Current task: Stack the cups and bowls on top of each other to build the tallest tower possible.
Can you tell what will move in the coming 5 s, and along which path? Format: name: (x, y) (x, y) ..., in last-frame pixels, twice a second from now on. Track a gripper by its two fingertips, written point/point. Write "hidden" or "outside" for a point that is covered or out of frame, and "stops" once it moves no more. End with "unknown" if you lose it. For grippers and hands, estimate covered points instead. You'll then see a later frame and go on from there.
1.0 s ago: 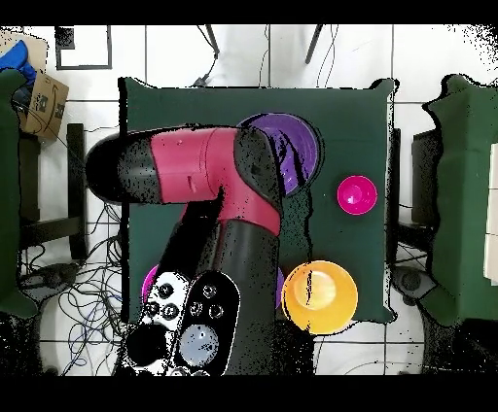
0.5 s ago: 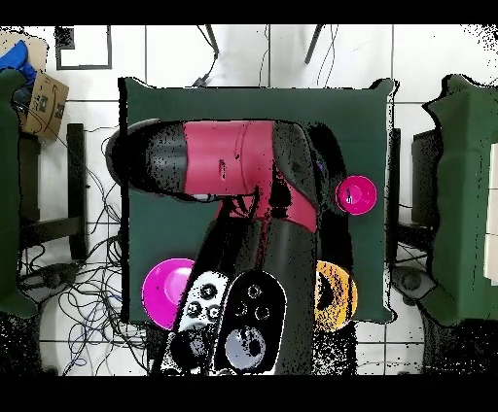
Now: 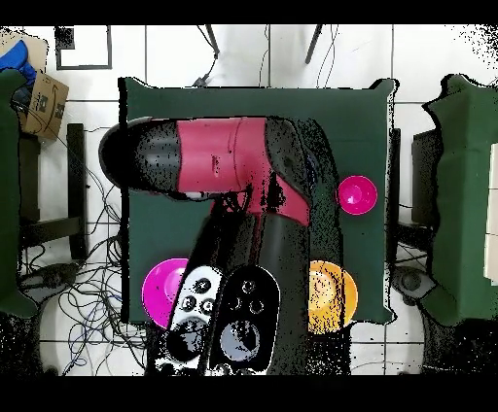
large purple bowl: (275, 166) (254, 174) (248, 170) (248, 174) (248, 179) (256, 178) (260, 176) (261, 181) (256, 186) (249, 188) (243, 187)
gripper: (245, 161)/(245, 161) (226, 158)/(226, 158) (217, 152)/(217, 152) (219, 162)/(219, 162) (217, 168)/(217, 168) (226, 167)/(226, 167) (230, 165)/(230, 165) (232, 169)/(232, 169) (229, 172)/(229, 172) (220, 172)/(220, 172) (215, 171)/(215, 171)

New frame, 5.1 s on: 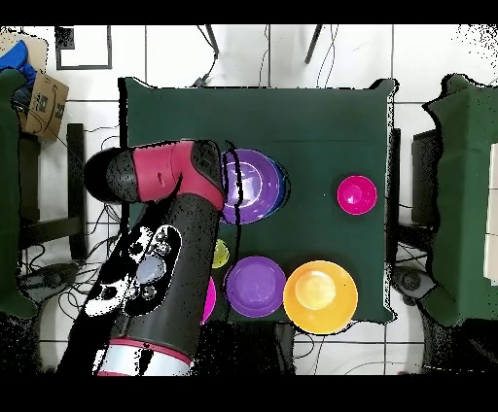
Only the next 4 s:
large purple bowl: (242, 187) (242, 181) (250, 180) (261, 181) (263, 183) (262, 185) (261, 187) (256, 188) (256, 188)
gripper: (213, 170)/(213, 170) (211, 166)/(211, 166) (221, 165)/(221, 165) (232, 167)/(232, 167) (233, 170)/(233, 170) (234, 171)/(234, 171) (233, 173)/(233, 173) (224, 169)/(238, 173) (216, 164)/(231, 168)

